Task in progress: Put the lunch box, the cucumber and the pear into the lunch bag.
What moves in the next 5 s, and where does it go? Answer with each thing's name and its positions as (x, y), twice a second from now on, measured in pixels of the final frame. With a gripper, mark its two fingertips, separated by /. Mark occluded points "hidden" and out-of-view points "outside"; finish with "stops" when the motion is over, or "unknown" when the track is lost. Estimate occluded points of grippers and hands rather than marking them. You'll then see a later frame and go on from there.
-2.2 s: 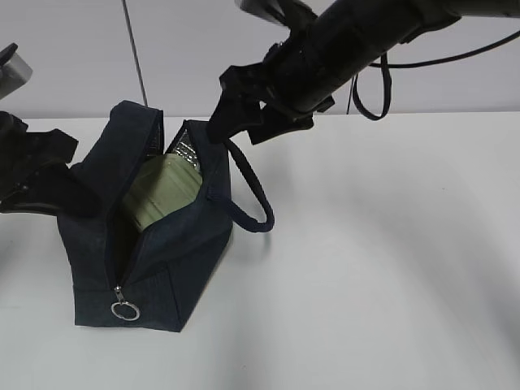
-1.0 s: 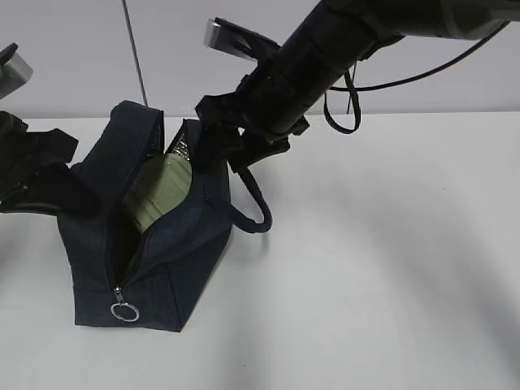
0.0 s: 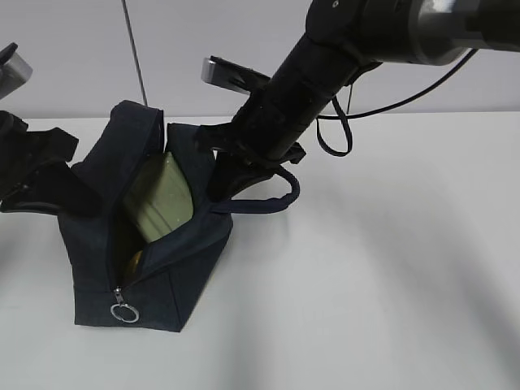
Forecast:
dark blue lunch bag: (146, 221) (213, 222) (271, 218) (276, 218) (278, 219) (278, 219) (278, 219) (276, 217) (272, 214) stops
green lunch box: (160, 199) (220, 198) (271, 196) (277, 199) (279, 201) (279, 201) (279, 201) (278, 200) (274, 198) stops
yellow pear: (138, 265) hidden hidden (282, 265) (282, 265) (282, 265) (282, 265) (279, 264) (275, 261) stops
robot's left gripper: (97, 208)/(97, 208) (151, 207)/(151, 207) (220, 226)/(220, 226) (219, 227)/(224, 226) (196, 193)/(223, 189) (207, 228)/(234, 227) (222, 257)/(243, 258) (229, 244)/(235, 244) (231, 235)/(232, 235) stops
robot's right gripper: (213, 195)/(215, 195) (268, 177)/(269, 177) (327, 154)/(328, 153) (323, 153)/(336, 148) (311, 152)/(346, 140) (320, 106)/(358, 94) (377, 116)/(417, 100) (357, 263)/(383, 231) (336, 296)/(357, 257) (306, 327)/(324, 293) (296, 320)/(306, 289)

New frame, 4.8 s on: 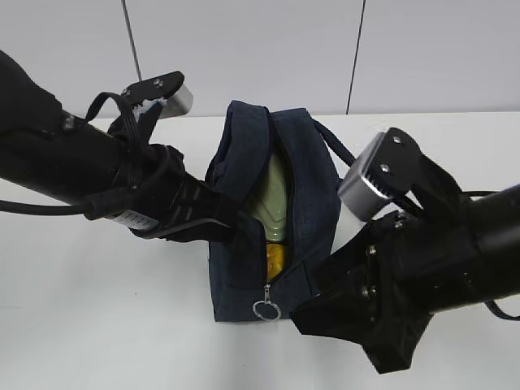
robot's right gripper: (296, 322)/(311, 286) (293, 327)/(303, 299) (284, 341)/(294, 318) (274, 335)/(285, 314) (262, 316)/(273, 296) (261, 314)/(267, 303) (264, 322)/(264, 322) (249, 331)/(249, 331) (246, 313)/(246, 313) (249, 270)/(249, 270) (249, 225)/(249, 225)

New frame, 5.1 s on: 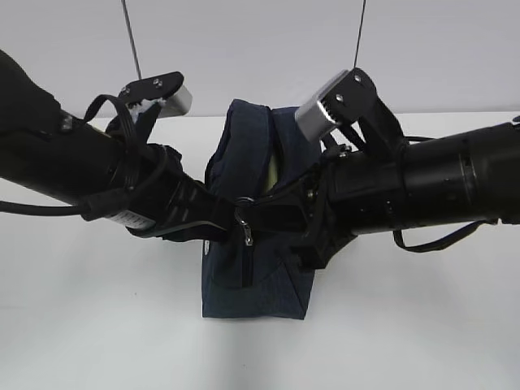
dark blue lunch bag: (262, 211) (267, 205) (266, 205) (261, 206) (258, 207) (257, 211) (254, 214) (252, 219) (251, 225) (247, 229) (245, 231)
robot's left gripper: (228, 234)/(229, 234) (228, 226)/(229, 226) (218, 228)/(233, 231) (206, 227)/(229, 234) (219, 242)/(220, 242) (214, 253)/(215, 253) (209, 262)/(209, 262) (204, 264)/(204, 264) (196, 277)/(196, 277) (189, 283)/(189, 283) (186, 284)/(186, 284)
robot's right gripper: (248, 212)/(248, 212) (248, 179)/(248, 179) (247, 177)/(247, 177) (245, 176)/(245, 176) (244, 170)/(244, 170) (252, 150)/(252, 150) (245, 124)/(245, 124) (256, 108)/(256, 108) (264, 83)/(264, 83) (268, 87)/(268, 87) (279, 99)/(279, 99)

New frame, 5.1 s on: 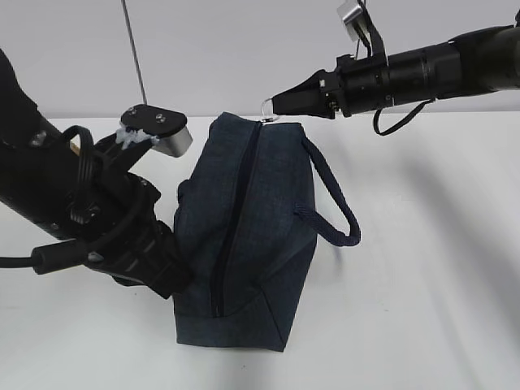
robot's left gripper: (185, 285)/(185, 285) (177, 233)/(200, 245) (177, 135)/(205, 147) (200, 108)/(226, 111) (223, 127)/(229, 127) (234, 127)/(234, 127) (236, 127)/(237, 128) (229, 127)/(230, 127) (230, 126)/(231, 126) (233, 122)/(233, 122) (226, 98)/(226, 98)
robot's right gripper: (278, 105)/(278, 105) (277, 109)/(277, 109) (276, 103)/(276, 103) (275, 88)/(275, 88) (275, 88)/(275, 88) (276, 91)/(276, 91) (275, 114)/(275, 114) (273, 110)/(273, 110) (276, 107)/(276, 107) (278, 118)/(278, 118) (290, 138)/(290, 138)

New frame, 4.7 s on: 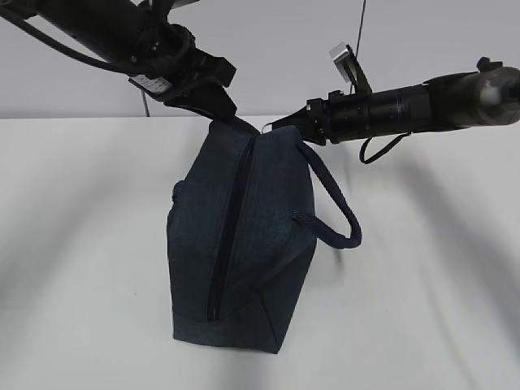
dark blue lunch bag: (241, 234) (241, 227) stops
robot's left gripper: (232, 115)/(232, 115) (225, 97)/(225, 97) (226, 93)/(226, 93) (226, 93)/(226, 93) (225, 93)/(227, 92) (202, 100)/(218, 100) (187, 117)/(204, 119) (117, 110)/(138, 113) (19, 38)/(47, 41) outside outside
robot's right gripper: (281, 129)/(281, 129) (291, 143)/(291, 143) (295, 153)/(295, 153) (303, 165)/(303, 165) (287, 127)/(297, 131) (304, 79)/(323, 80) (338, 26)/(363, 25) outside outside outside outside

